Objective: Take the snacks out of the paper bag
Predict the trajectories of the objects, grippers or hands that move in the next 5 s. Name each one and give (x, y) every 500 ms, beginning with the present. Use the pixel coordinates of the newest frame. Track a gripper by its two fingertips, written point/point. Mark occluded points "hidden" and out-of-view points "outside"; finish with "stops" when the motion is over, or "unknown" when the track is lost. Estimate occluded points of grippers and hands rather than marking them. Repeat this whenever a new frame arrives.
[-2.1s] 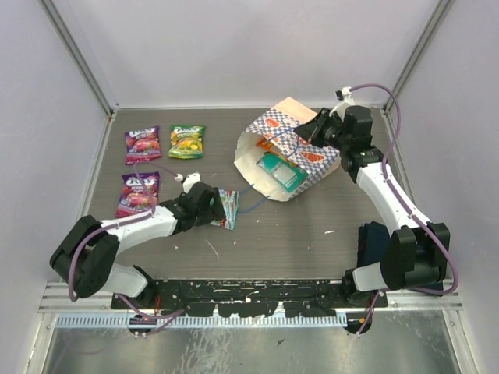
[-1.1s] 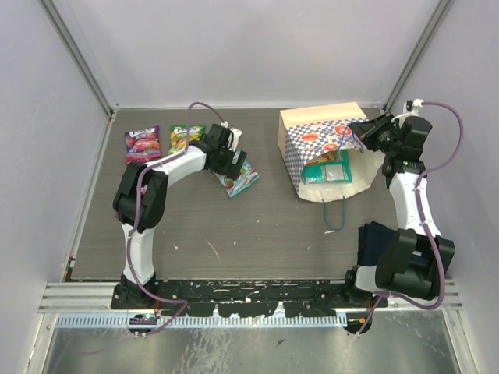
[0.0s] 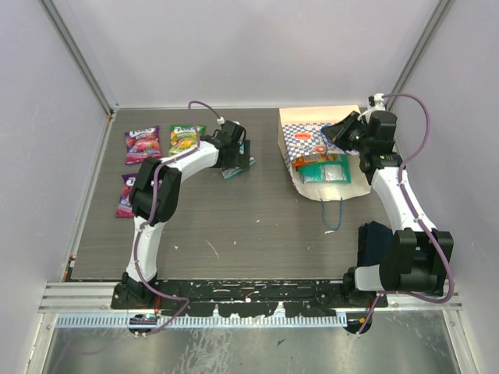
checkered paper bag: (324, 152) (323, 152) (321, 153) (308, 153) stops
teal candy packet: (235, 159) (232, 152) (230, 146) stops
teal candy packet: (324, 168) (323, 168) (321, 169) (309, 171) stops
orange candy packet: (314, 155) (312, 155) (309, 154) (298, 150) stops
robot's left gripper: (221, 167)/(244, 167) (218, 159)/(239, 167) (208, 151)/(226, 163) (217, 138)/(238, 150) (282, 197)/(301, 198) (295, 190)/(309, 177) (264, 199)/(285, 187) (287, 201)/(307, 187) (294, 204)/(311, 188) (299, 189)/(312, 176) (301, 187)/(311, 177)
robot's right gripper: (322, 131)/(323, 131) (322, 131)/(322, 131) (309, 133)/(310, 133) (293, 131)/(294, 131) (295, 130)/(295, 131) (304, 127)/(305, 127) (309, 129)/(310, 129) (309, 129)/(310, 129) (314, 129)/(315, 129) stops

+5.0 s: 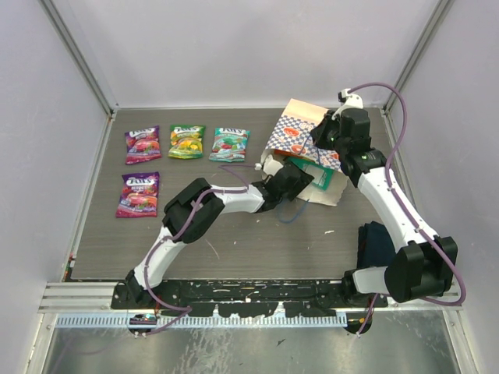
teal candy packet: (309, 171) (306, 171) (294, 185) (279, 196) (249, 194) (220, 193) (215, 192) (219, 201) hidden (218, 200) (217, 200)
robot's left gripper: (302, 187)/(311, 177) (305, 177)/(309, 172) (294, 181)/(295, 181) (273, 202)/(273, 202) (228, 192)/(229, 191) (214, 197)/(214, 196) (215, 198)/(216, 185) (213, 155)/(238, 141) (208, 199)/(221, 223) (233, 202)/(241, 228) (237, 199)/(244, 221)

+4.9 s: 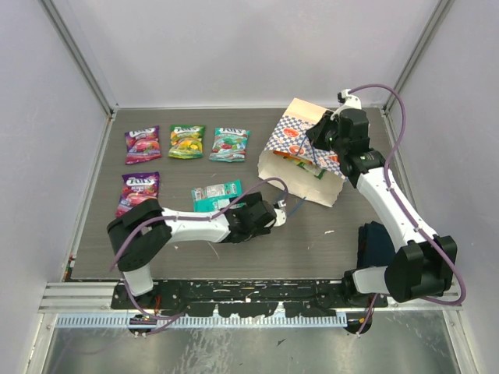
teal candy packet: (218, 200) (217, 199) (216, 193) (254, 203) (237, 198) (226, 197) (225, 197) (228, 195) stops
robot's left gripper: (238, 199)/(244, 222) (231, 193)/(238, 213) (235, 196)/(235, 196) (246, 181)/(246, 182) (229, 180)/(229, 180) (197, 176)/(220, 177) (211, 192)/(235, 201) (215, 190)/(238, 199) (217, 184)/(240, 194) (234, 175)/(258, 183) (276, 178)/(296, 179)

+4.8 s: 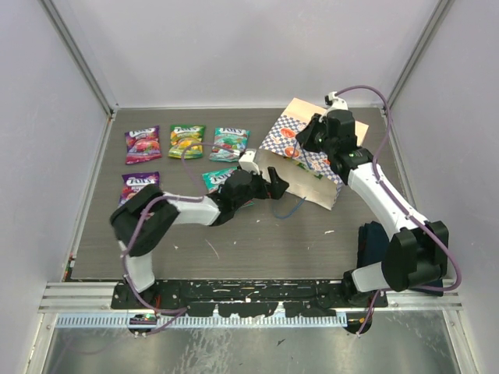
orange candy packet: (297, 150) (297, 150) hidden hidden hidden hidden hidden hidden (285, 161) stops
green candy packet: (310, 161) (310, 161) (310, 160) (310, 159) (309, 160) (308, 161) (306, 161) hidden (291, 176) (290, 181) (288, 182)
robot's left gripper: (267, 181)/(288, 183) (282, 168)/(303, 168) (279, 166)/(302, 160) (277, 162)/(289, 146) (283, 156)/(293, 141) (284, 150)/(291, 140) (289, 145)/(294, 138) (289, 148)/(289, 147) (273, 156)/(274, 156) (262, 163)/(280, 156) (259, 157)/(269, 151)
robot's right gripper: (297, 136)/(298, 137) (302, 134)/(303, 134) (304, 131)/(305, 131) (301, 134)/(302, 135) (288, 136)/(289, 136) (276, 141)/(277, 141) (266, 146)/(267, 146) (261, 149)/(262, 149) (282, 138)/(283, 138) stops

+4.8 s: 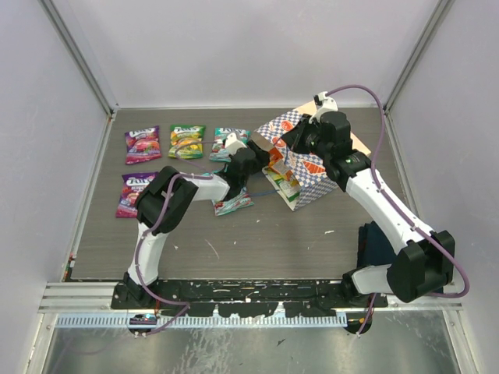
checkered paper bag: (308, 154) (308, 154) (308, 154) (315, 151) (333, 147) (343, 146) stops
orange candy packet: (285, 163) (286, 163) (286, 162) (284, 167) (266, 160) (248, 156) (240, 163) (236, 155) (246, 167) (255, 180) (262, 181)
green candy packet: (288, 182) (288, 182) (288, 181) (300, 180) (322, 177) (332, 175) stops
robot's left gripper: (258, 159)/(268, 154) (266, 167)/(277, 160) (270, 166)/(278, 160) (272, 165)/(273, 164) (258, 149)/(259, 149) (246, 157)/(246, 158) (237, 155)/(238, 155) (238, 142)/(238, 142) (258, 139)/(258, 139) (255, 146)/(275, 161) (245, 149)/(270, 159)
robot's right gripper: (283, 137)/(284, 137) (284, 137)/(285, 137) (284, 136)/(285, 137) (317, 134)/(317, 134) (351, 130)/(351, 131) (357, 128)/(358, 129) (349, 130)/(350, 131) (345, 133)/(346, 134) (344, 135)/(345, 136) stops

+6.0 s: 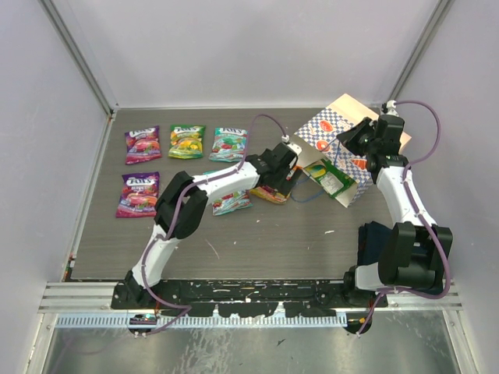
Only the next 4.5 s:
orange candy packet: (276, 183) (271, 169) (261, 161) (265, 158) (268, 154) stops
robot's left gripper: (265, 176)/(285, 189) (255, 166)/(278, 174) (244, 163)/(268, 166) (250, 158)/(274, 159) (252, 155)/(276, 155) (240, 156)/(265, 159) (217, 182)/(243, 185) (220, 190)/(244, 196) (226, 194)/(247, 207) (226, 193)/(245, 207)

